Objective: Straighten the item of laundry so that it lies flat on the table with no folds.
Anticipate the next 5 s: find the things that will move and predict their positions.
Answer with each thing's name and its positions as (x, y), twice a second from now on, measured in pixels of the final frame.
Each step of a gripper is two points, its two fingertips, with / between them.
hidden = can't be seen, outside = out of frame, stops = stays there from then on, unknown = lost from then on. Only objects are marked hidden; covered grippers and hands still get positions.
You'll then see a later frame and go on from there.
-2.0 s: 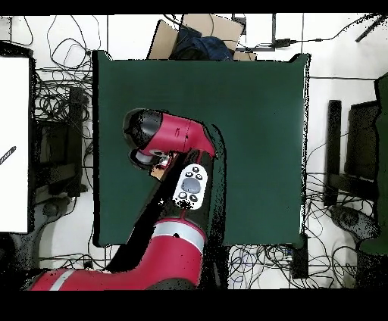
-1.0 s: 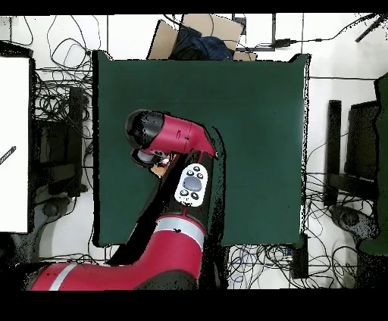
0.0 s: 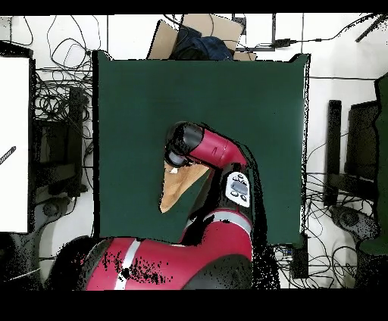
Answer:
gripper: (181, 157)/(182, 157) (182, 158)/(182, 158) (181, 158)/(182, 159) (176, 157)/(185, 163) (173, 157)/(183, 163) (161, 159)/(172, 165) (162, 158)/(173, 164) (161, 160)/(172, 166) (155, 168)/(166, 172) (154, 169)/(165, 174) (156, 166)/(166, 170)

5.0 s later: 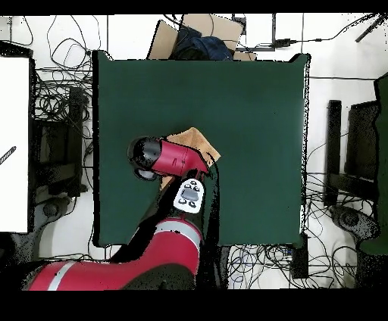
tan towel: (182, 164) (181, 164) (181, 164) (186, 162) (197, 160) (202, 160) (206, 163) (210, 164) (208, 166) (195, 169) (189, 177)
gripper: (156, 166)/(166, 170) (161, 170)/(167, 172) (164, 172)/(164, 172) (170, 170)/(170, 170) (184, 165)/(184, 165) (186, 166)/(186, 166) (194, 172)/(194, 172) (203, 176)/(203, 176) (195, 178)/(195, 178) (173, 181)/(173, 181) (175, 193)/(175, 193)

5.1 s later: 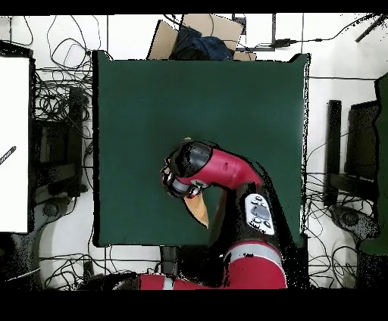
tan towel: (188, 179) (199, 179) (203, 180) (203, 179) (206, 180) (210, 182) (213, 182) (215, 181) (216, 180) stops
gripper: (180, 193)/(180, 193) (201, 194)/(201, 194) (208, 197)/(208, 197) (210, 193)/(210, 193) (215, 195)/(215, 195) (225, 201)/(225, 201) (231, 200)/(231, 200) (238, 192)/(238, 192) (242, 187)/(242, 187) (245, 182)/(245, 182) (247, 181)/(247, 181)

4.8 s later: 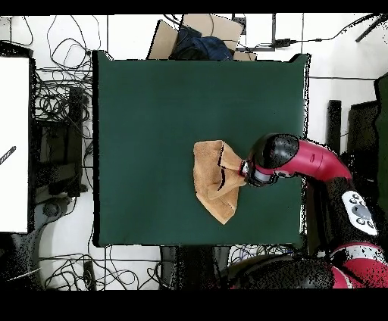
tan towel: (217, 179) (217, 178) (219, 175) (221, 173) (222, 173) (227, 173) (236, 174) (240, 175) (240, 175) (234, 174) (227, 175)
gripper: (247, 181)/(247, 181) (247, 180)/(247, 180) (253, 169)/(253, 169) (253, 163)/(253, 163) (255, 161)/(255, 161) (263, 170)/(263, 170) (275, 185)/(275, 185) (278, 192)/(278, 192) (276, 193)/(276, 193) (254, 191)/(254, 191) (221, 193)/(221, 193)

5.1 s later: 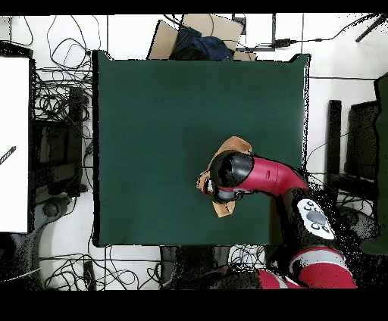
tan towel: (226, 175) (225, 176) (221, 177) (206, 173) (201, 171) (198, 170) (189, 165) (181, 163) (179, 163) (175, 163) (170, 162)
gripper: (216, 195)/(216, 195) (214, 199)/(214, 199) (207, 199)/(207, 199) (178, 188)/(178, 188) (164, 183)/(164, 183) (160, 181)/(160, 181) (149, 171)/(149, 171) (144, 171)/(144, 171) (143, 170)/(143, 170) (138, 169)/(138, 169) (131, 164)/(131, 164)

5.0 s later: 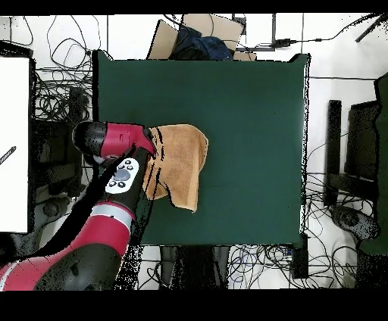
gripper: (131, 164)/(131, 164) (131, 164)/(131, 164) (131, 164)/(131, 164) (128, 160)/(134, 168) (128, 159)/(135, 167) (132, 153)/(139, 163) (158, 151)/(164, 163) (211, 165)/(217, 176) (223, 170)/(232, 178) (211, 177)/(220, 183) (201, 178)/(210, 185)

